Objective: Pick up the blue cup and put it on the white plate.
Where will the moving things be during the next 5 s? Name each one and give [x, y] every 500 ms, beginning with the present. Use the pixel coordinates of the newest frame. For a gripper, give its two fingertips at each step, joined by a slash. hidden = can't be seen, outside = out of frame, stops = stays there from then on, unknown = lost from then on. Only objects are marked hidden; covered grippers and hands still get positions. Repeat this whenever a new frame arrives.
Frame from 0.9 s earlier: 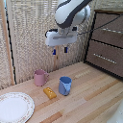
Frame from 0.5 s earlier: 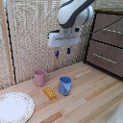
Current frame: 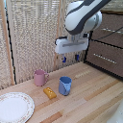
blue cup: [65, 86] [65, 86] [65, 86] [65, 86] [65, 85] [64, 78] [63, 72] [55, 71] [42, 74] [26, 80] [17, 91]
gripper: [77, 59]/[66, 61] [77, 68]/[67, 70] [77, 77]/[67, 79] [77, 84]/[67, 86] [76, 84]/[69, 86] [74, 84]/[73, 84] [72, 71]/[71, 72] [61, 64]/[61, 65] [49, 69]/[48, 69] [33, 77]/[33, 77] [21, 89]/[21, 89]

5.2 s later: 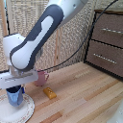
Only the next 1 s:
blue cup: [15, 96] [10, 101] [11, 101]
gripper: [20, 93]/[19, 93] [14, 100]/[14, 100] [15, 99]/[13, 99]

